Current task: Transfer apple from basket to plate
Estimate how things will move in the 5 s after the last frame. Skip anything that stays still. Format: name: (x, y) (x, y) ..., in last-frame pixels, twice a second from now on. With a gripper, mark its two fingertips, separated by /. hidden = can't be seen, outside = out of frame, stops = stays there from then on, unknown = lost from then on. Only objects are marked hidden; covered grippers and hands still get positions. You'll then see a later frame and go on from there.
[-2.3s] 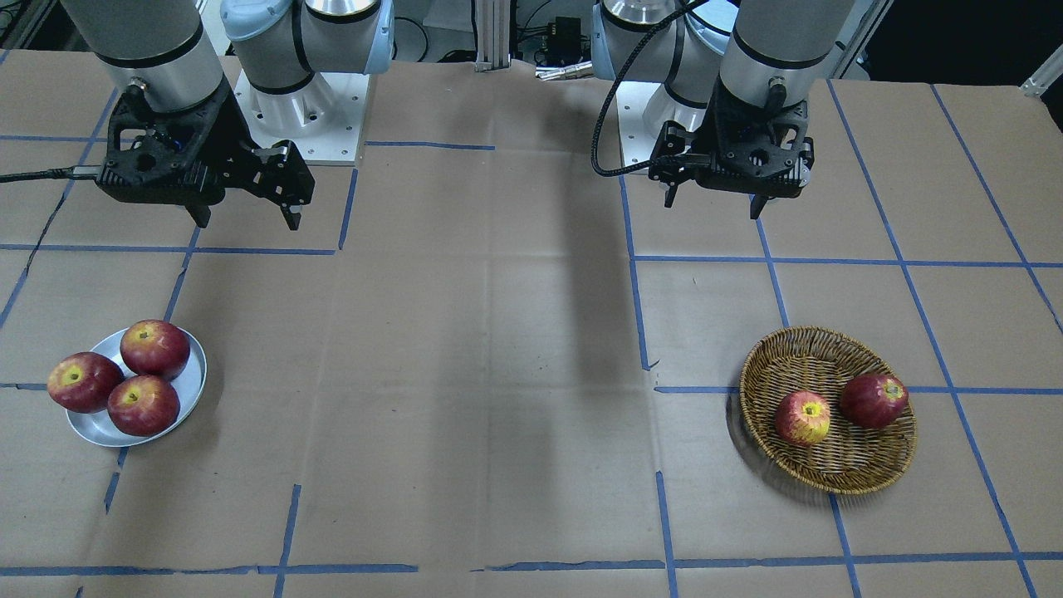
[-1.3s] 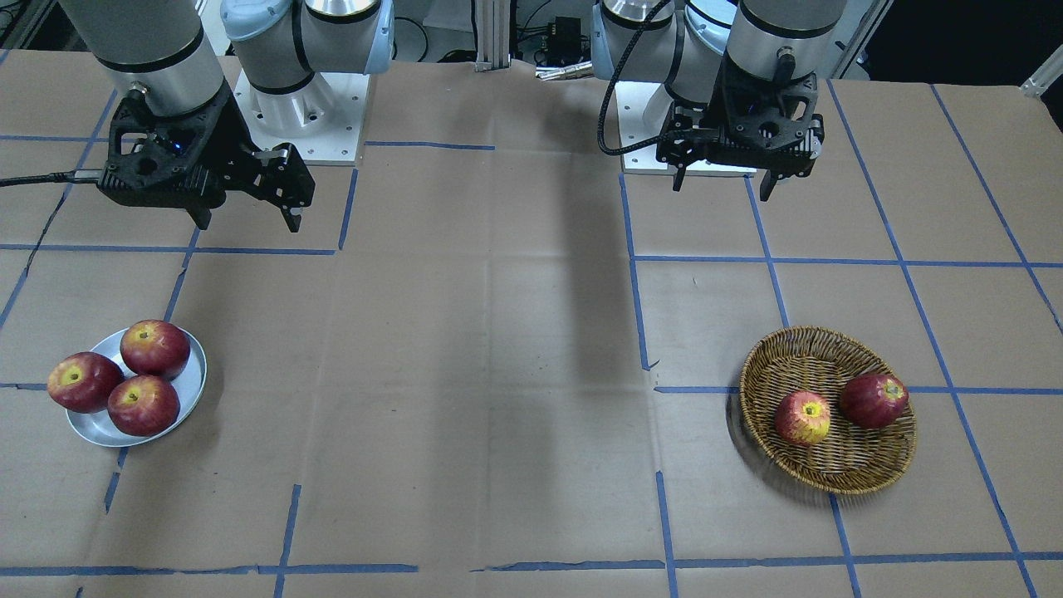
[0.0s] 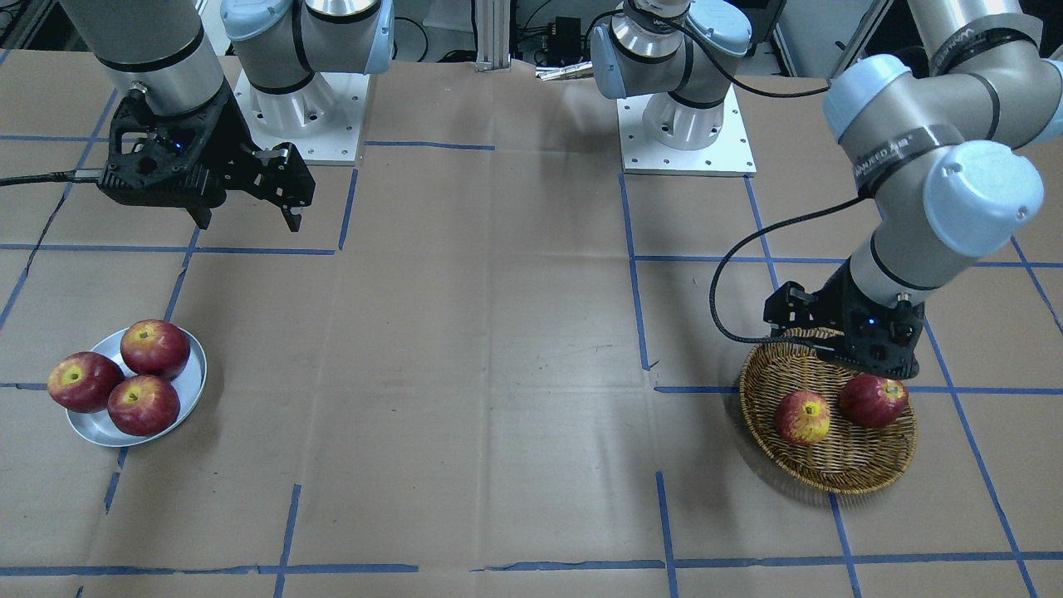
red-yellow apple: (804, 419) (804, 419) (804, 419) (804, 419) (804, 419) (772, 403) (673, 395) (541, 395) (491, 398) stops
robot's left gripper: (843, 353)/(775, 336) (850, 411)/(787, 391) (848, 419)/(787, 399) (839, 431)/(779, 412) (821, 434)/(776, 421) (810, 413)/(775, 402) (668, 383)/(631, 375) (538, 387)/(505, 380) (503, 404)/(471, 396) (506, 407)/(466, 396) (527, 394)/(462, 378)

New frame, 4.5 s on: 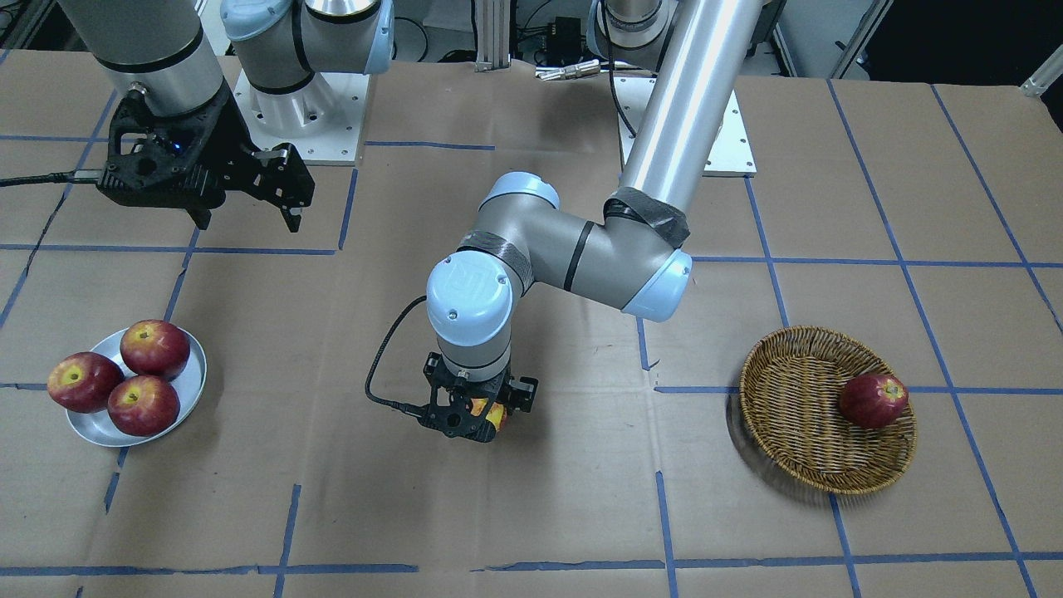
robot's left gripper: (506, 407)/(465, 396) (530, 392)/(464, 376) (612, 267)/(532, 253) (633, 213)/(552, 200) (635, 213)/(555, 196) (640, 212)/(562, 195) (666, 213)/(587, 199) (683, 204)/(603, 192) stops
robot's right gripper: (294, 226)/(212, 224) (294, 226)/(212, 224) (295, 226)/(212, 224) (297, 227)/(215, 225) (363, 262)/(283, 260) (432, 307)/(357, 306) (450, 323)/(379, 320) (509, 361)/(443, 361) (518, 386)/(455, 386) (515, 393)/(458, 394) (502, 397)/(468, 397)

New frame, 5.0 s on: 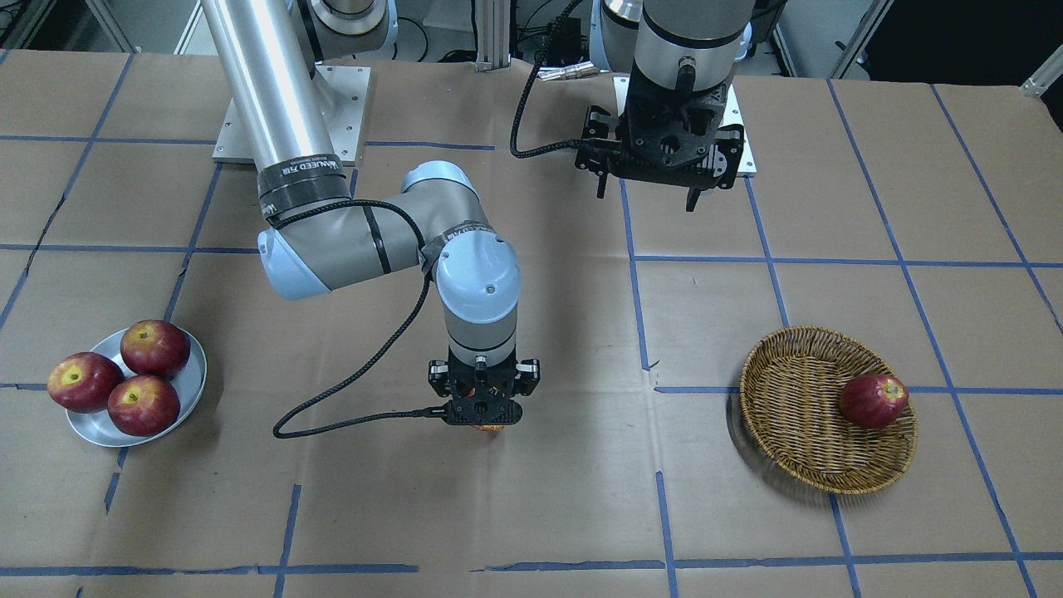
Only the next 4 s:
red-yellow apple: (487, 402) (353, 376) (219, 350) (103, 336) (96, 346) (102, 359) stops
robot's right gripper: (503, 397)/(469, 398) (444, 375)/(406, 375) (243, 340)/(201, 343) (123, 324)/(82, 330) (119, 349)/(79, 355) (123, 355)/(81, 362) (124, 340)/(49, 354) (144, 290)/(60, 308) (250, 217)/(164, 223)

